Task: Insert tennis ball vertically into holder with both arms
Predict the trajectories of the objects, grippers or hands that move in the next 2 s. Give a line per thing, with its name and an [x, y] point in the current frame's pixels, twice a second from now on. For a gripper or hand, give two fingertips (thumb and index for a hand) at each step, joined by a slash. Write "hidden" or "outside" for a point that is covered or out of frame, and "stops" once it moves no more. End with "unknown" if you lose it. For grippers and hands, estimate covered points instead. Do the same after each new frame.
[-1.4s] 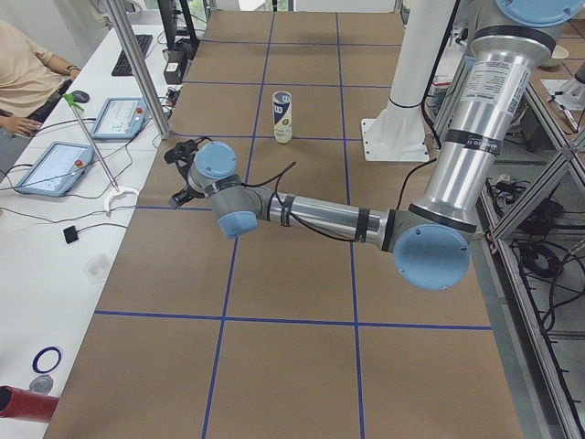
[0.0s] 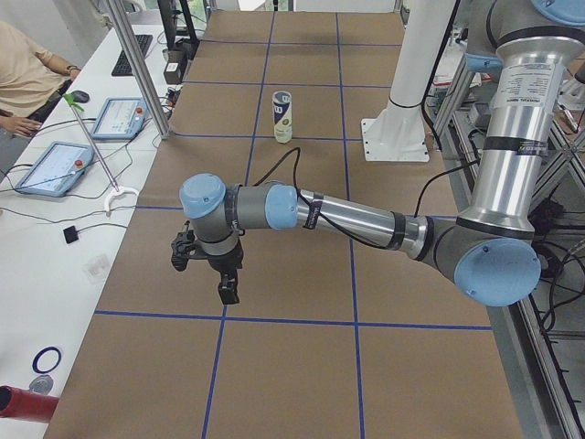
human hand on the left: [40, 123]/[36, 134] [40, 123]/[36, 134] [54, 92]/[56, 101] [67, 64]/[75, 71] [70, 65]/[77, 71]
robot's left gripper: [235, 301]/[239, 270] [232, 309]/[239, 277] [234, 314]/[242, 282] [237, 321]/[245, 289] [238, 322]/[245, 290]

